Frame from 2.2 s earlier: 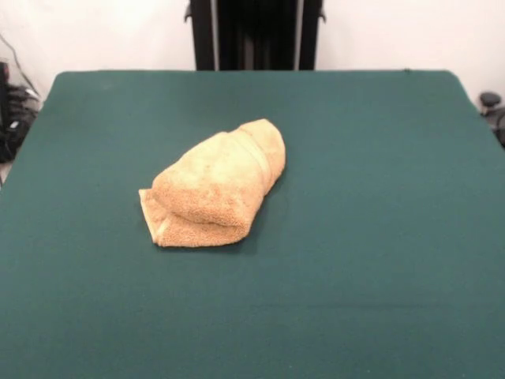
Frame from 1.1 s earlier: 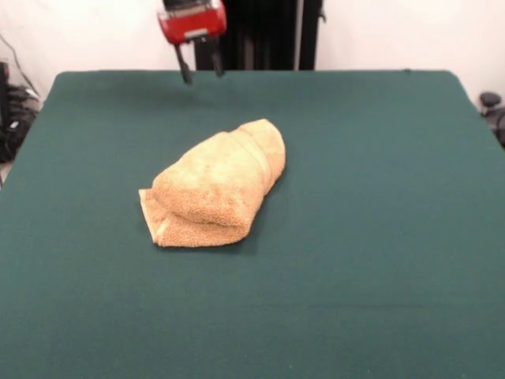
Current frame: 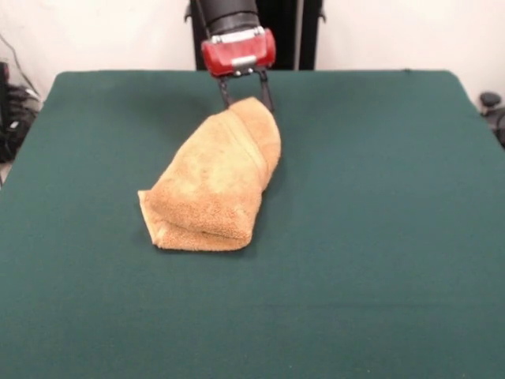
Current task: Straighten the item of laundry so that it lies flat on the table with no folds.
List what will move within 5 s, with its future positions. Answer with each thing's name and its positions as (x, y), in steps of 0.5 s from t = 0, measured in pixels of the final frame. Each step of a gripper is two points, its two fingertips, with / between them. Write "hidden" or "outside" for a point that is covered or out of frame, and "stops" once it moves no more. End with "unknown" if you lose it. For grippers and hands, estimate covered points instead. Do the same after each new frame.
orange towel: (214, 181) (210, 174) (208, 169) (214, 186) (215, 186) (213, 188) stops
gripper: (269, 106)/(243, 113) (243, 84)/(216, 88) (246, 74)/(218, 78) (268, 68)/(240, 74) (290, 97)/(262, 103) (297, 119)/(271, 125) (280, 119)/(258, 128) (247, 99)/(223, 108) (217, 80)/(193, 89) (236, 95)/(212, 105) (267, 130)/(243, 140)

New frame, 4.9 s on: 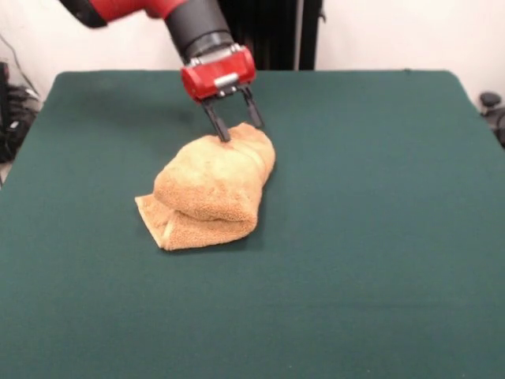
orange towel: (211, 189) (210, 189) (205, 182) (204, 176) (205, 174) (211, 179) (211, 179) (211, 179) (211, 179) (212, 181) (215, 185)
gripper: (265, 127)/(241, 138) (259, 135)/(236, 146) (246, 129)/(223, 141) (240, 121)/(218, 134) (226, 93)/(204, 105) (192, 42)/(170, 55) (182, 31)/(160, 45) (181, 55)/(162, 71) (187, 87)/(168, 105) (238, 114)/(216, 132) (281, 137)/(254, 151)

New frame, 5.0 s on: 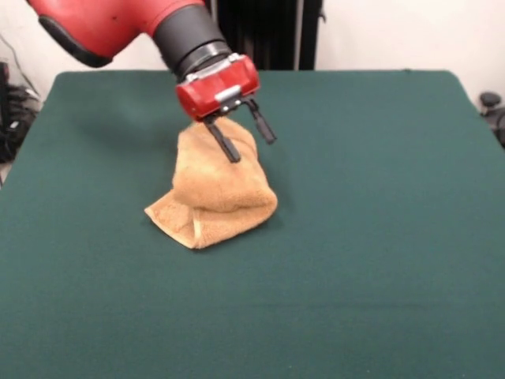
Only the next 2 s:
gripper: (275, 136)/(249, 150) (282, 132)/(251, 146) (232, 85)/(203, 101) (185, 57)/(160, 74) (194, 66)/(176, 87)

